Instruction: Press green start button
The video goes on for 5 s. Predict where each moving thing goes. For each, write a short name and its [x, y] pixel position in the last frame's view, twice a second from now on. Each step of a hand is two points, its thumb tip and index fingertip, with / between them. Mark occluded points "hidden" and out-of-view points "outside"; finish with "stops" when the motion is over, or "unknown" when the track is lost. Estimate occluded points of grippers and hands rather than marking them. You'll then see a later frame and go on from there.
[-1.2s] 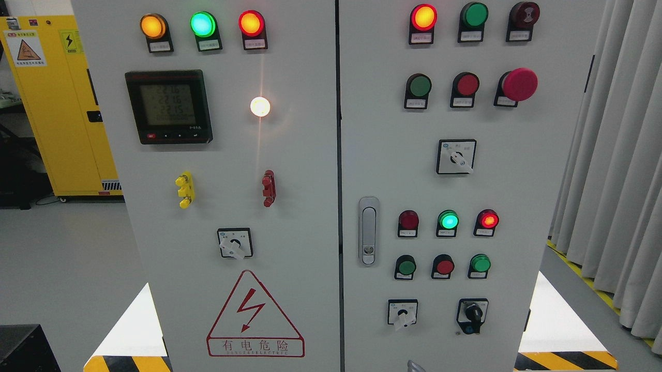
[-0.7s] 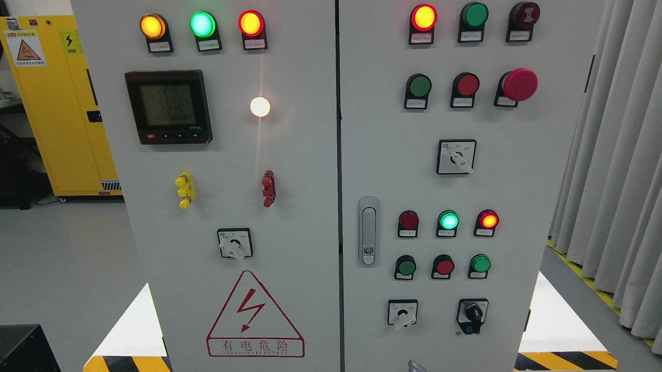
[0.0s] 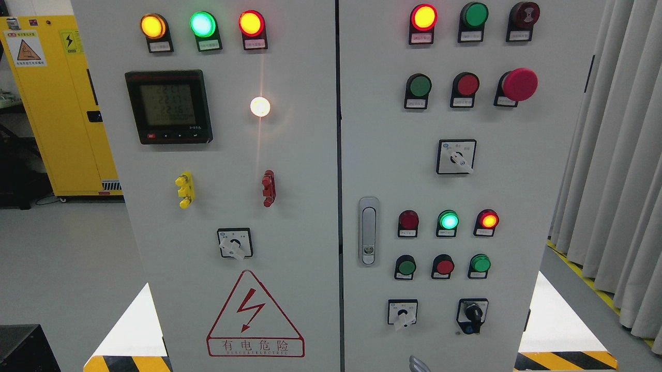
grey robot hand: [407, 371]/[412, 358] [407, 360]/[409, 331] [407, 348]/[407, 304] [410, 334]/[407, 283] [412, 321]/[409, 273] [411, 317]/[409, 270] [410, 316]/[409, 269] [410, 315]/[409, 268] [409, 323]/[409, 274] [407, 338]/[415, 285] [413, 358]/[429, 301]

